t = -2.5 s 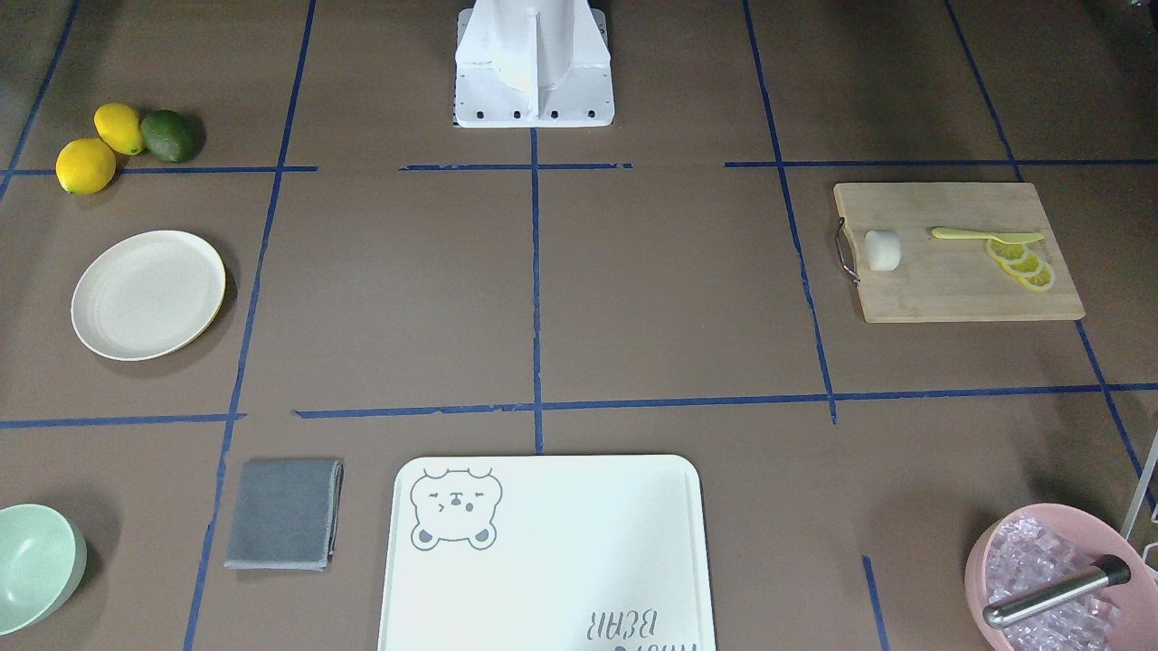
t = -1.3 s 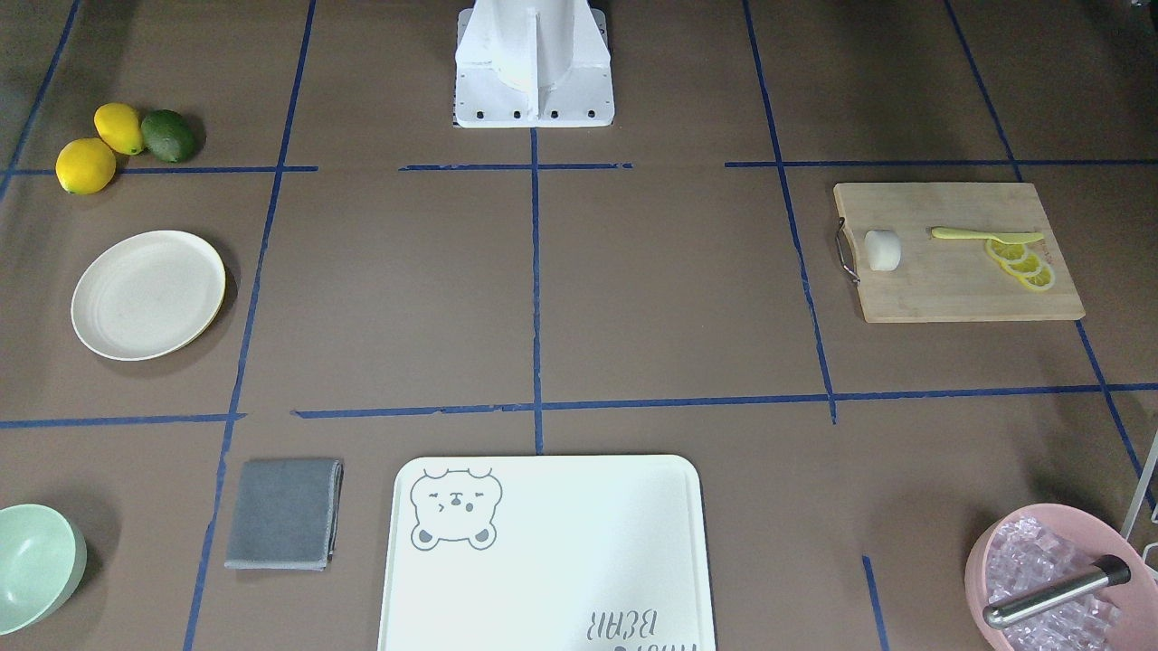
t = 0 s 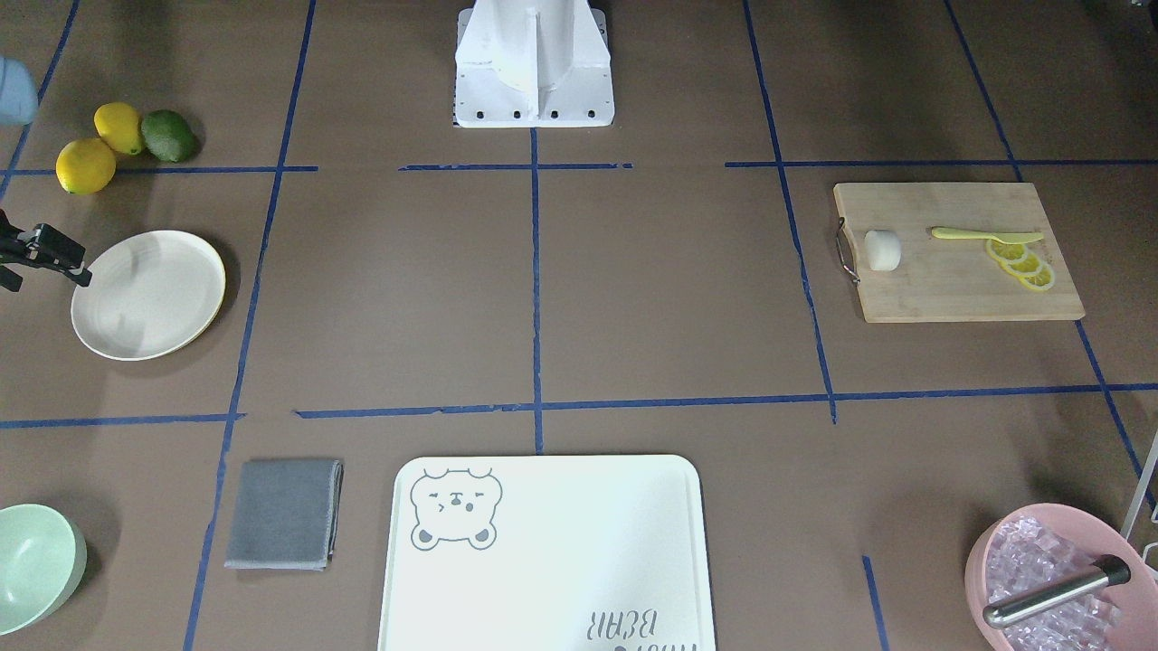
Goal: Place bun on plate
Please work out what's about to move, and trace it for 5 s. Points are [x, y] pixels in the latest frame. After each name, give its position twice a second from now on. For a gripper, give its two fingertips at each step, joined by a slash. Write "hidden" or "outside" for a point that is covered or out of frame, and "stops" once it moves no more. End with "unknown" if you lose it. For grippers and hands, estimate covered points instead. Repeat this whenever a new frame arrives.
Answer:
round white plate: [148, 295] [148, 295] [148, 295] [148, 295] [148, 295] [187, 292] [236, 288] [318, 284] [488, 279] [534, 284] [538, 290]
robot's right gripper: [84, 282]/[20, 286] [100, 283]/[37, 287] [106, 283]/[47, 287] [108, 284]/[57, 288] [104, 287]/[73, 290] [92, 288]/[89, 288] [110, 272]/[106, 272] [256, 277]/[253, 278] [431, 266]/[428, 266] [476, 269]/[473, 269] [477, 268]/[473, 268]

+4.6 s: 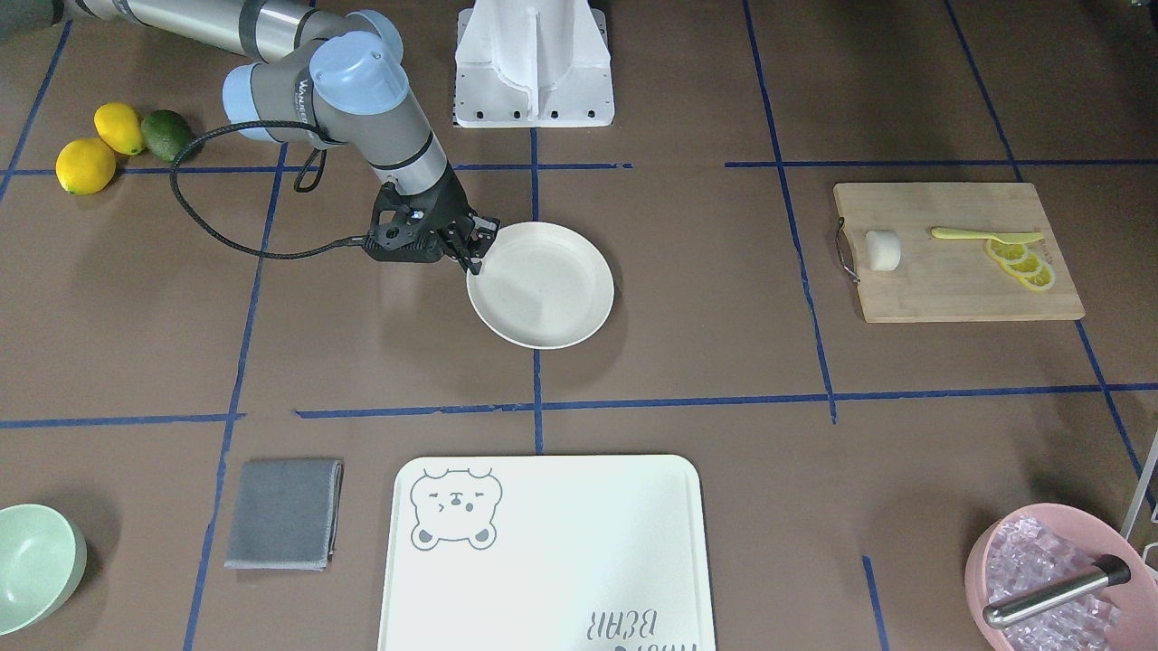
robot's left gripper: outside outside outside outside/[1120, 238] [1046, 234]/[982, 238] [953, 232]/[897, 238] [915, 237]/[861, 243] [909, 250]/[856, 255] stops
robot's right gripper: [477, 269]/[474, 269] [478, 269]/[472, 268] [493, 272]/[447, 270] [454, 291]/[391, 288] [360, 303]/[285, 306] [222, 313]/[138, 326] [101, 312]/[11, 331] [44, 306]/outside stops

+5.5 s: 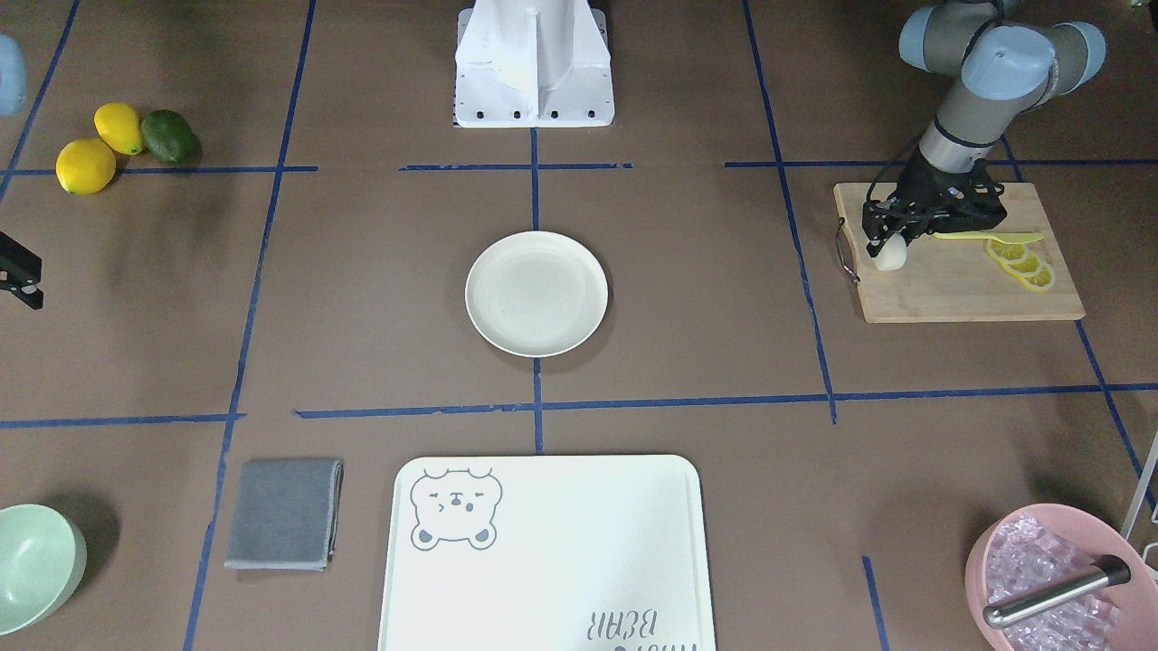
small white bun: [888, 251] [843, 255] [797, 260] [751, 264] [671, 273] [588, 283] [537, 288] stops
robot's left gripper: [898, 251]/[870, 253] [891, 246]/[875, 247] [864, 244]/[850, 246] [763, 264]/[748, 265] [650, 261]/[634, 264] [553, 279]/[536, 281] [545, 287]/[527, 289] [547, 282]/[522, 285] [560, 280]/[515, 284] [599, 283]/[535, 288] [734, 264]/[663, 263]
robot's right gripper: [36, 303]/outside [39, 299]/outside [10, 290]/outside outside outside outside stops

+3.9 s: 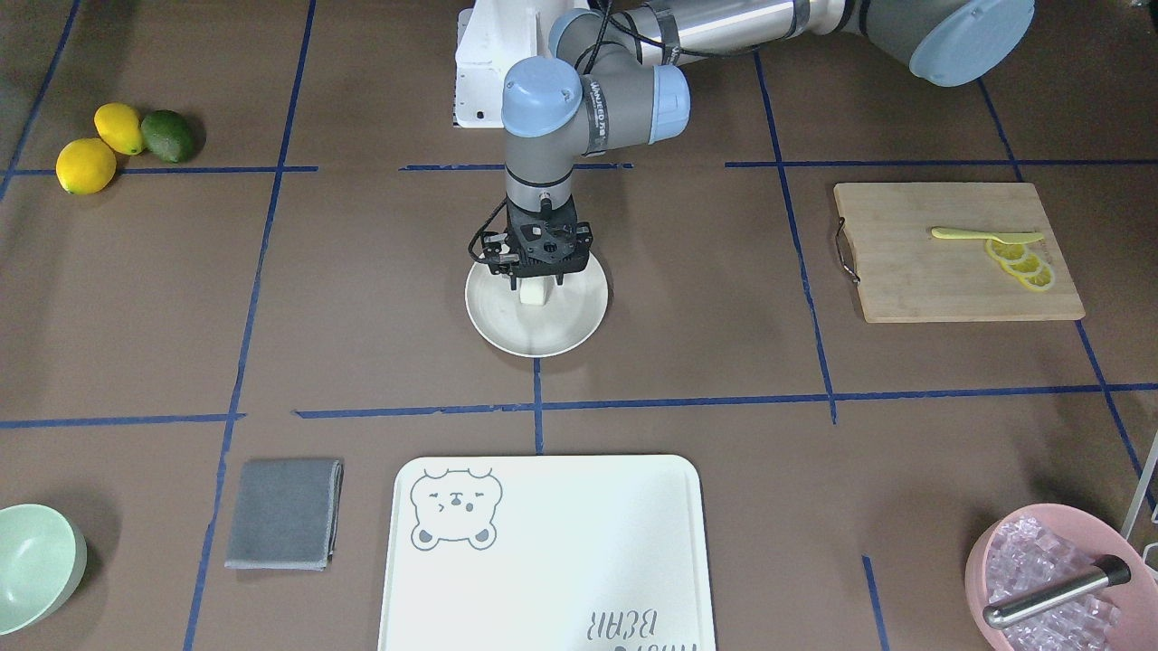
robot's left gripper: [555, 281]/[519, 284] [589, 285]/[526, 290] [707, 265]/[637, 265] [930, 275]/[853, 265] outside/[1106, 250] outside outside outside outside stops

